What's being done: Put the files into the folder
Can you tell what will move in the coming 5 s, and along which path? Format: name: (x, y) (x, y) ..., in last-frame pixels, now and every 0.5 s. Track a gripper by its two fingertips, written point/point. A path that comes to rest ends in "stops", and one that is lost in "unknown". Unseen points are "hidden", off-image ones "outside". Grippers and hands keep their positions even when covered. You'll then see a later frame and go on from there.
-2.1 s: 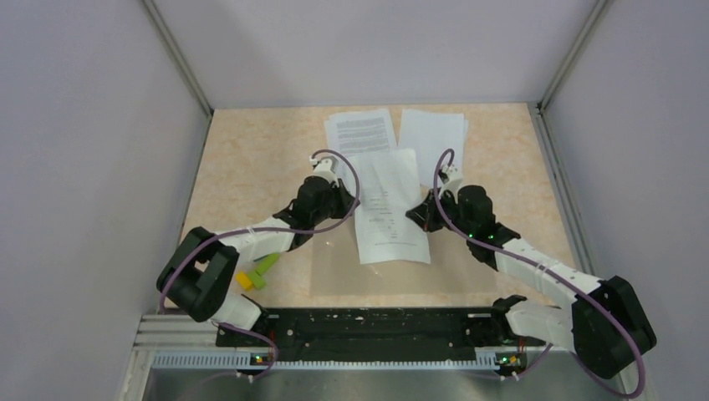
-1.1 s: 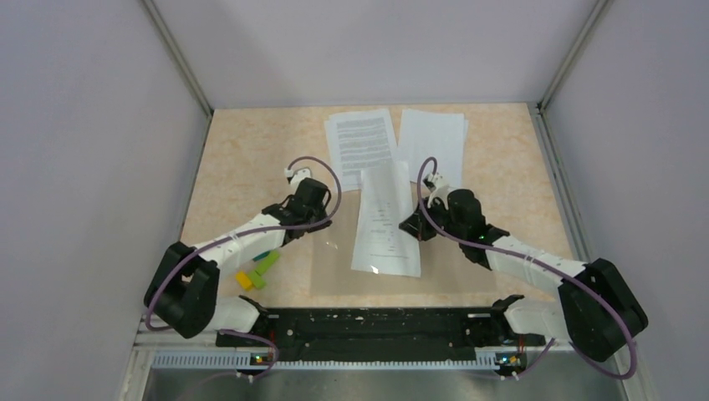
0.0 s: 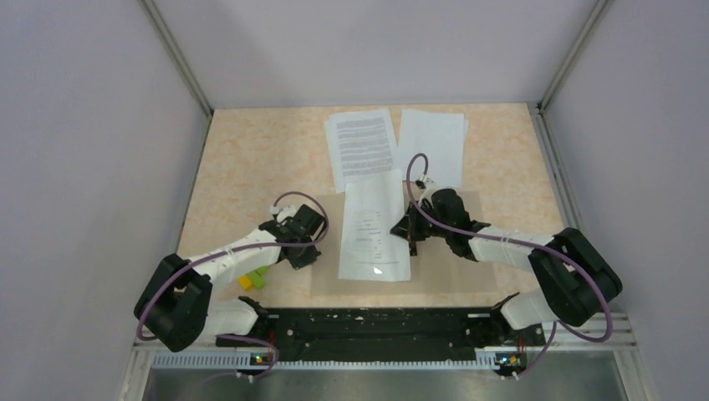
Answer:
sparsely printed paper file: (374, 226) (363, 234) (361, 227) (355, 232) (354, 236) stops
robot's right gripper: (391, 230)/(391, 230) (381, 237)/(382, 237) (378, 231)/(378, 231) (372, 237)/(373, 237) (372, 239)/(372, 239) stops

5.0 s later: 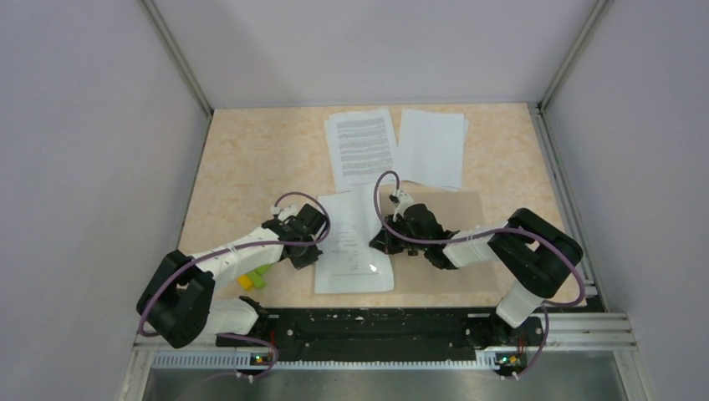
robot's left gripper: (312, 262)/(312, 262) (312, 262)/(312, 262) (310, 262)/(310, 262) (315, 246)/(315, 246) (335, 204)/(344, 200) (379, 149)/(394, 145) (388, 156)/(402, 151) (395, 160)/(407, 155) (397, 160)/(409, 153) (404, 155)/(414, 145) (398, 160)/(406, 147)
robot's right gripper: (369, 243)/(370, 243) (370, 243)/(371, 243) (365, 240)/(388, 237) (382, 218)/(411, 219) (419, 183)/(448, 191) (446, 155)/(469, 170) (442, 151)/(465, 165) (436, 148)/(457, 161) (433, 148)/(454, 161) stops

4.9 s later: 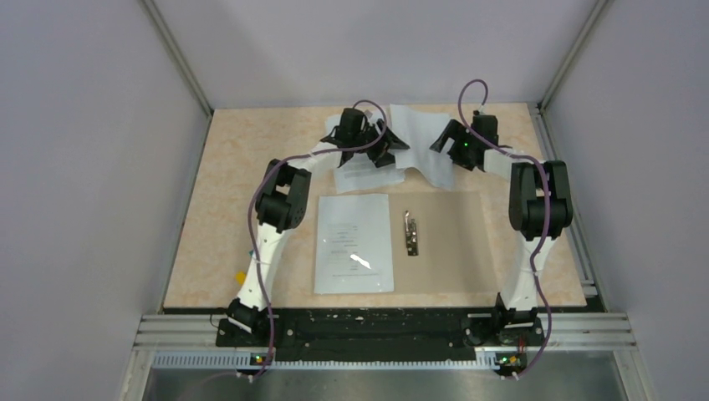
blank white paper stack: (424, 144) (422, 146) (423, 145) (421, 146) (419, 147) (420, 146) (398, 148) (396, 208) (398, 228) (399, 231) (409, 222)
robot's left gripper: (399, 159)/(408, 147) (395, 159)/(401, 144) (398, 150)/(403, 135) (396, 153)/(403, 141) (396, 165)/(403, 158) (403, 156)/(403, 156) (396, 140)/(396, 140) (376, 235)/(376, 235) (372, 239)/(372, 239) (373, 241)/(373, 241) (376, 242)/(376, 242)
robot's right gripper: (430, 149)/(452, 161) (429, 149)/(451, 162) (429, 149)/(450, 162) (428, 150)/(449, 162) (427, 150)/(448, 162) (427, 151)/(448, 164) (441, 135)/(460, 150) (410, 202)/(432, 213) (422, 212)/(446, 223) (415, 220)/(432, 231) (421, 219)/(422, 220)

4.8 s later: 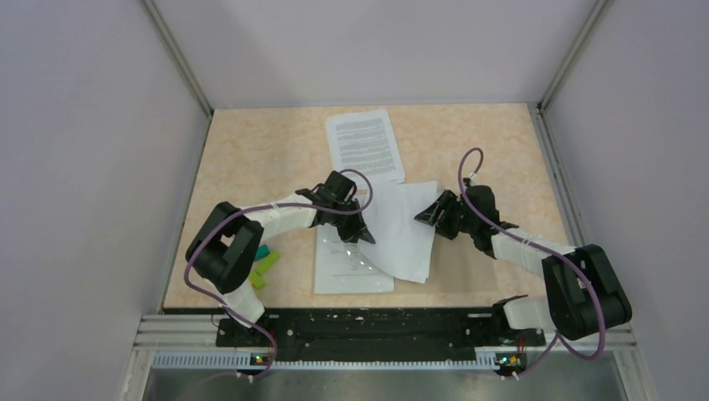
sparsely printed paper file: (354, 243) (354, 243) (354, 243) (354, 243) (354, 243) (342, 240) (334, 243) (329, 247) stops
blank white paper stack: (399, 230) (429, 204) (460, 184) (476, 178) (472, 180) (469, 181) (449, 181) (432, 203) (428, 241) (421, 237) (416, 238)
open tan folder with metal clip: (402, 243) (402, 243) (402, 243) (402, 243) (401, 243) (390, 244) (381, 245) (377, 246) stops
robot's left gripper: (374, 242)/(374, 242) (383, 228)/(394, 225) (399, 236)/(409, 237) (397, 218)/(406, 219) (402, 212)/(409, 212) (399, 215)/(401, 215) (381, 218)/(383, 218) (373, 219)/(386, 218) (364, 217)/(378, 216) (363, 233)/(365, 233) (363, 230)/(364, 230)
robot's right gripper: (416, 217)/(426, 225) (442, 195)/(443, 195) (473, 173)/(474, 173) (481, 169)/(482, 169) (480, 170)/(480, 170) (476, 171)/(476, 171) (456, 172)/(457, 173) (445, 176)/(445, 176) (451, 232)/(452, 232) (445, 229)/(446, 229) (445, 228)/(446, 228)

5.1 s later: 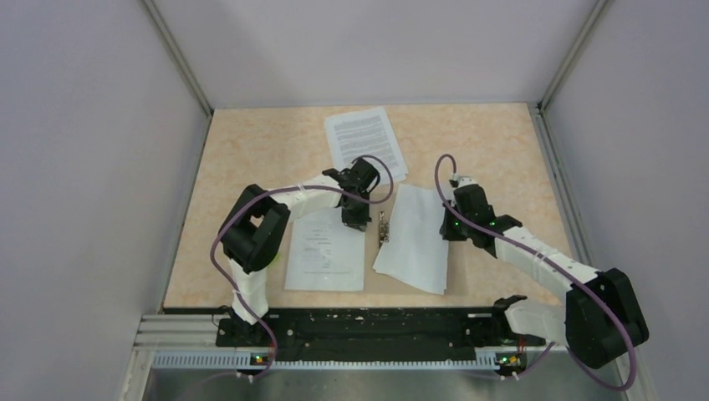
robot's right gripper: (441, 230)/(442, 230) (437, 233)/(438, 233) (427, 227)/(428, 227) (431, 226)/(432, 226) (423, 226)/(441, 222) (428, 216)/(459, 216) (429, 191)/(453, 198) (437, 200)/(451, 206) (436, 202)/(443, 205) (438, 205)/(443, 207) (438, 206)/(453, 210)

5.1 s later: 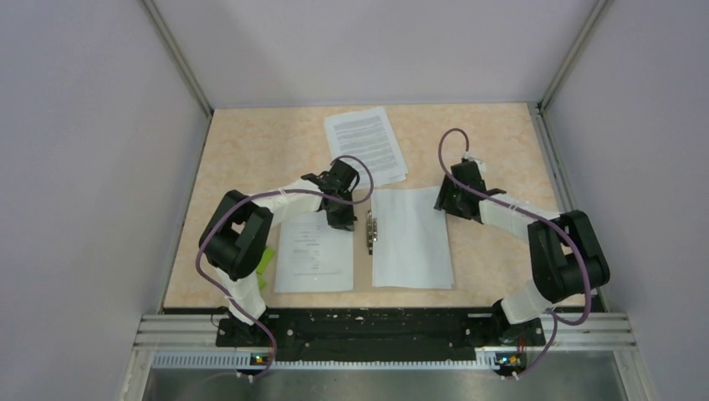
densely printed paper stack: (364, 147) (365, 147) (366, 147) (365, 148) (363, 149) (363, 137) (367, 115) (372, 108) (378, 132) (390, 161) (416, 188)
robot's left gripper: (350, 229)/(352, 229) (337, 178)/(353, 173) (326, 159)/(341, 150) (334, 153)/(348, 144) (339, 155)/(350, 148) (348, 152)/(348, 152) (355, 114)/(355, 114) (354, 109)/(354, 109) (358, 132)/(358, 132) (366, 163)/(367, 162) (349, 203)/(361, 200)
robot's right gripper: (438, 205)/(454, 210) (404, 153)/(427, 157) (386, 144)/(407, 146) (372, 148)/(392, 151) (368, 151)/(385, 156) (369, 152)/(386, 158) (386, 120)/(401, 129) (397, 98)/(404, 107) (392, 122)/(396, 128) (396, 146)/(397, 147) (421, 177)/(421, 177)

